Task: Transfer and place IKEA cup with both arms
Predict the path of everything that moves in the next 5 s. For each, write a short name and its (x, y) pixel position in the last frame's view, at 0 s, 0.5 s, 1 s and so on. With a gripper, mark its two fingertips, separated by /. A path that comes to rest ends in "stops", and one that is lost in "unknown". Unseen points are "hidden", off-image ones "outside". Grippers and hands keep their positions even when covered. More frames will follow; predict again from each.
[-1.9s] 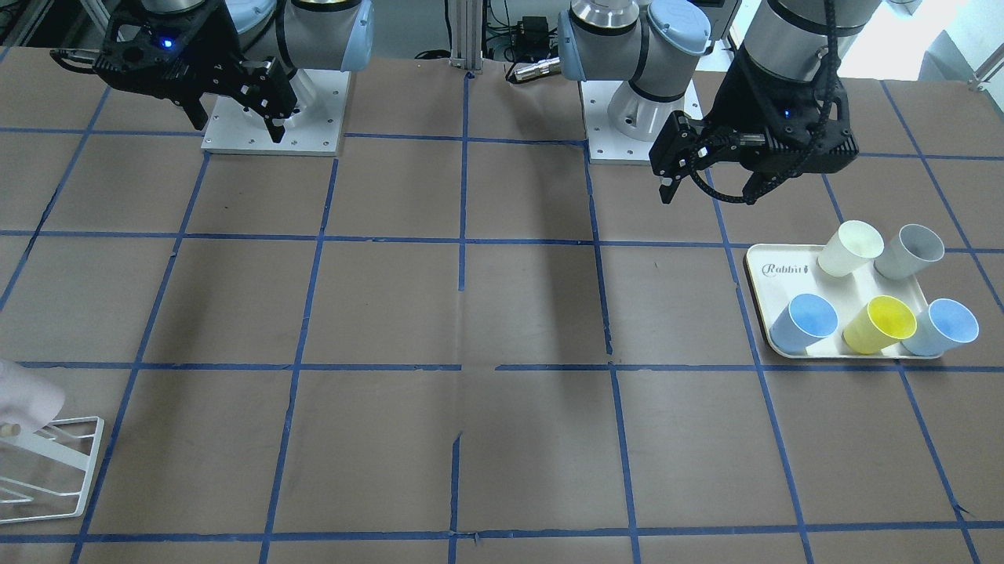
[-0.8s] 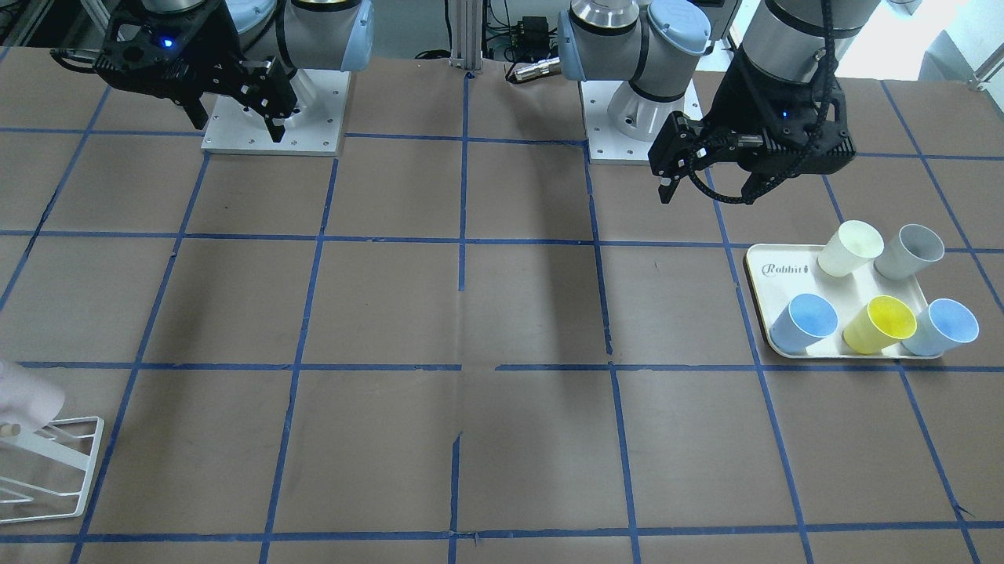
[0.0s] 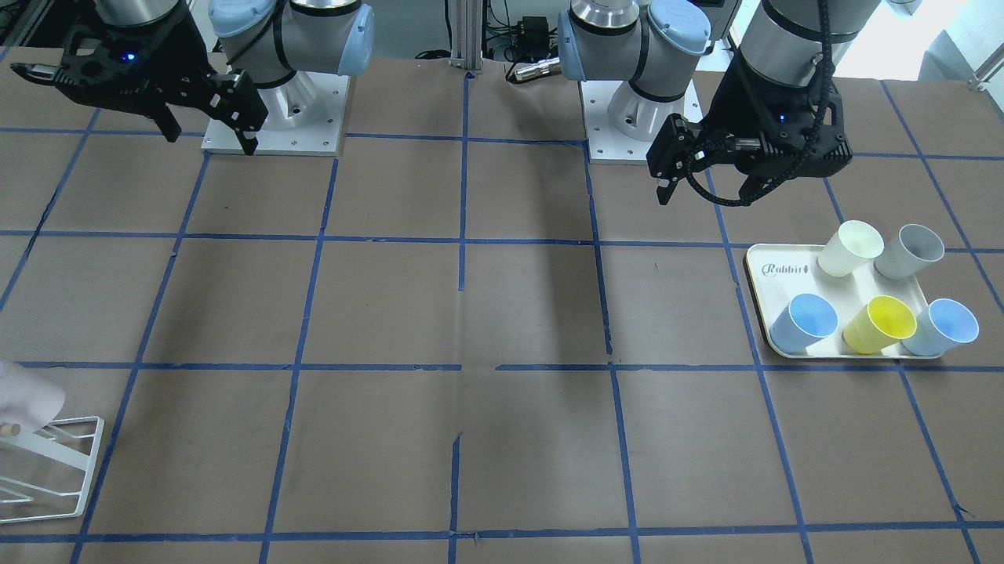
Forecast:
pale pink cup: (23, 396) (23, 396) (23, 396) (23, 396) (23, 396) (23, 396) (23, 396) (23, 396) (23, 396) (23, 395) (14, 378)
robot's right gripper: (249, 154)/(179, 142) (156, 182)/(78, 179) (79, 229)/outside (49, 287)/outside (41, 330)/outside (30, 350)/outside (33, 364)/outside (40, 369)/outside (47, 374)/outside (38, 379)/outside (23, 380)/outside

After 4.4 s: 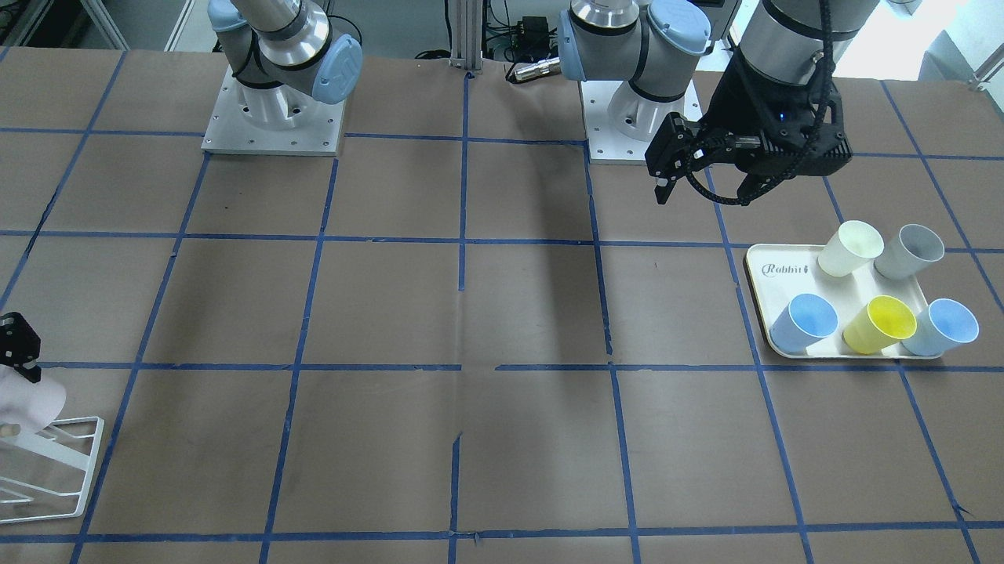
pale pink cup: (23, 396) (15, 379) (7, 363) (30, 338) (162, 286) (295, 234) (410, 188) (436, 167) (461, 147) (484, 128) (489, 124)
robot's left gripper: (738, 201)/(663, 200) (738, 200)/(663, 199) (738, 201)/(663, 199) (738, 200)/(664, 198) (735, 195)/(661, 192) (738, 187)/(677, 172) (718, 188)/(689, 162) (631, 195)/(622, 162) (552, 176)/(542, 132) (518, 167)/(510, 121) (510, 165)/(506, 126)
robot's right gripper: (39, 379)/outside (27, 380)/outside (0, 360)/outside outside (101, 268)/(41, 286) (295, 237)/(244, 254) (429, 150)/(392, 184) (460, 99)/(444, 142) (456, 111)/(453, 148) (472, 104)/(468, 139) (476, 101)/(472, 136)

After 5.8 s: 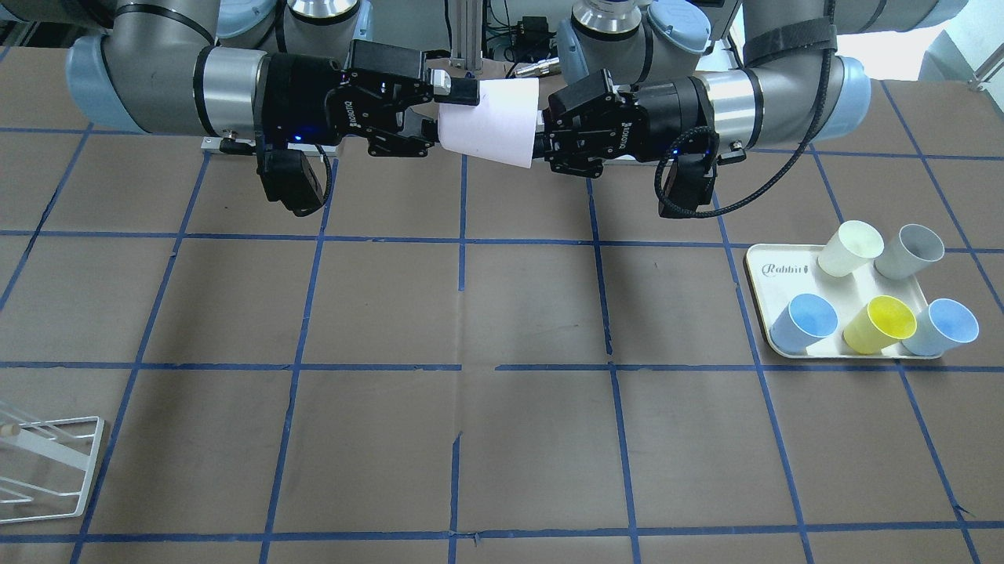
pale pink cup: (491, 121) (495, 121) (496, 120) (496, 119) (533, 135) (631, 175) (728, 216) (772, 236) (782, 243) (792, 250) (792, 251)
robot's left gripper: (505, 153)/(502, 132) (503, 145)/(502, 140) (505, 141)/(505, 137) (506, 137)/(506, 135) (547, 156)/(547, 155) (663, 207)/(662, 206) (770, 229)/(768, 229) (807, 241)/(805, 241) (831, 252)/(829, 251) (819, 257)/(817, 256) (813, 258)/(812, 258)
robot's right gripper: (477, 97)/(473, 132) (477, 97)/(474, 132) (469, 96)/(467, 137) (441, 119)/(444, 157) (347, 176)/(355, 203) (325, 178)/(303, 189) (276, 179)/(225, 170) (276, 172)/(205, 156) (272, 177)/(199, 162) (283, 181)/(212, 176) (278, 179)/(207, 175)

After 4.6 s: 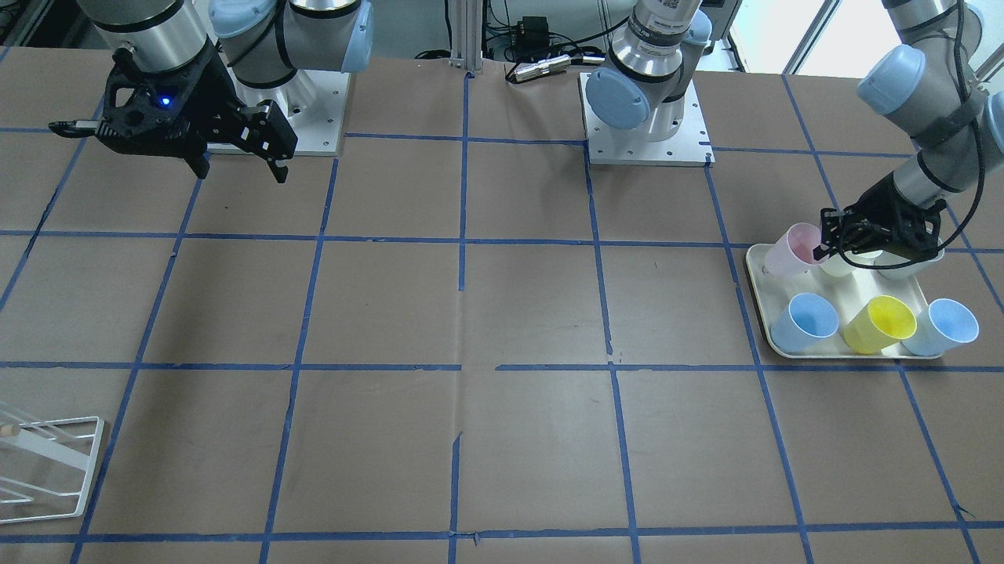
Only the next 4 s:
robot's left gripper: (817, 257)/(816, 257) (813, 258)/(811, 258) (812, 258)/(809, 258) (826, 258)/(801, 251) (863, 245)/(812, 232) (793, 224)/(728, 219) (702, 165)/(627, 161) (743, 166)/(667, 164) (745, 178)/(670, 175)
robot's right gripper: (281, 180)/(211, 177) (278, 178)/(207, 175) (275, 177)/(203, 172) (266, 178)/(193, 171) (264, 174)/(190, 167) (265, 171)/(191, 165) (266, 168)/(192, 162) stops

